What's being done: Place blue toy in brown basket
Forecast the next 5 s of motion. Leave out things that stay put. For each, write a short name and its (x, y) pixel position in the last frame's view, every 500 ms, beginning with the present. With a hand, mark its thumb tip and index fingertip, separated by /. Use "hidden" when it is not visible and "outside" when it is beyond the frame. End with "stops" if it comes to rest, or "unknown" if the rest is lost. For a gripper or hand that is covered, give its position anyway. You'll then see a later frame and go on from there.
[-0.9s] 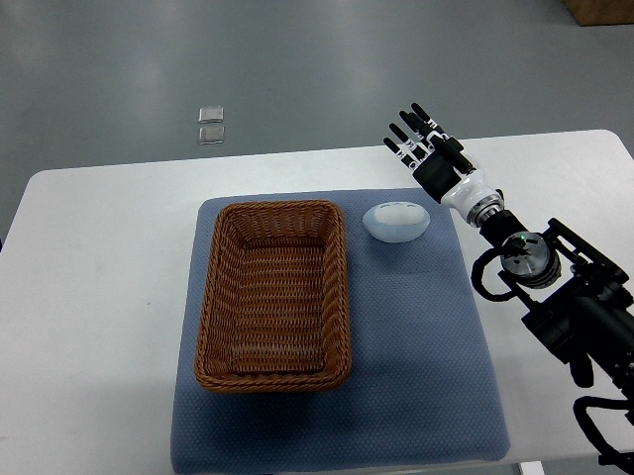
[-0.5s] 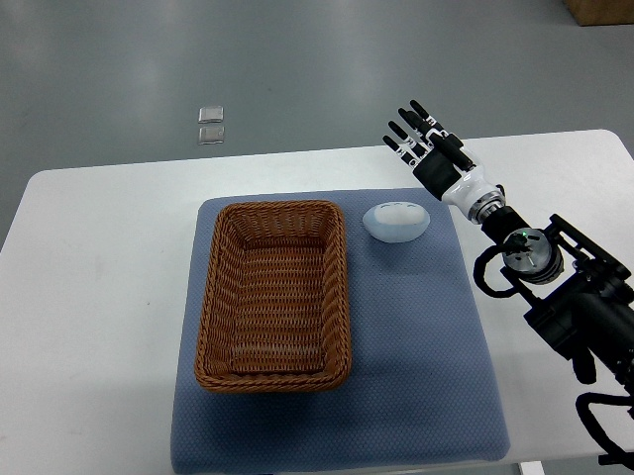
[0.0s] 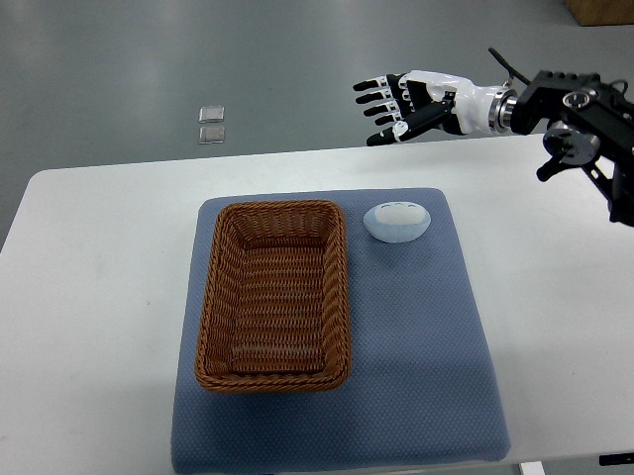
light blue plush toy: (396, 222) (396, 222) (396, 222) (396, 222) (394, 219) (340, 239) (274, 265) (260, 282) (268, 288) stops
black and white robot hand: (369, 142)/(355, 87) (394, 186)/(368, 137) (399, 228)/(370, 182) (401, 246)/(374, 199) (393, 232)/(381, 192) (339, 249)/(327, 212) (275, 275)/(259, 240) (263, 295)/(241, 260) (282, 298)/(245, 253) (301, 217)/(264, 157) (378, 129)/(348, 76)

